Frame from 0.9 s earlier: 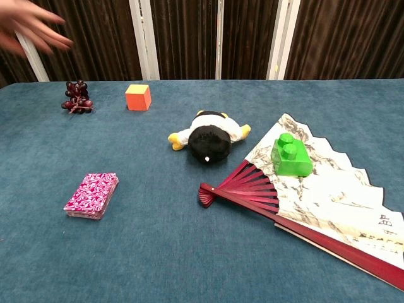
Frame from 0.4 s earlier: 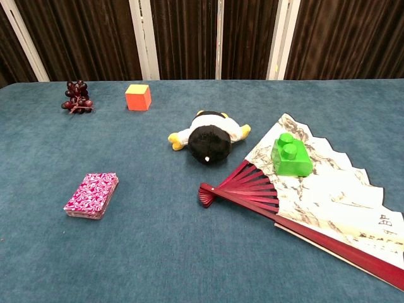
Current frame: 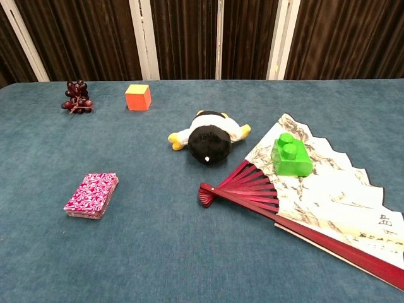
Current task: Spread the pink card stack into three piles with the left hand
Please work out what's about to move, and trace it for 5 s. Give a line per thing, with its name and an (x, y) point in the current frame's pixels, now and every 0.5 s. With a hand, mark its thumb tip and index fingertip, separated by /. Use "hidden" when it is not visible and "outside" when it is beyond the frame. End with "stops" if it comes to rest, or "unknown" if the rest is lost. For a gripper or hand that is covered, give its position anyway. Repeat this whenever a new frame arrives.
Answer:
pink card pile: (92, 194) (92, 194) (92, 194) (90, 184) (46, 183) (26, 191) (27, 195) stops
pink card pile: (93, 196) (93, 196) (93, 196) (93, 196) (93, 196) (93, 196) (93, 196) (93, 196) (95, 195) (105, 188) (130, 192)
left robot hand: outside (57, 217)/(94, 157) (83, 218)/(113, 170) (87, 208)/(115, 164) (42, 207)/(71, 164) (16, 216)/(51, 162) (42, 217)/(76, 162) (72, 215)/(102, 167) (85, 216)/(111, 172) (97, 211)/(121, 167) (119, 215)/(145, 162)

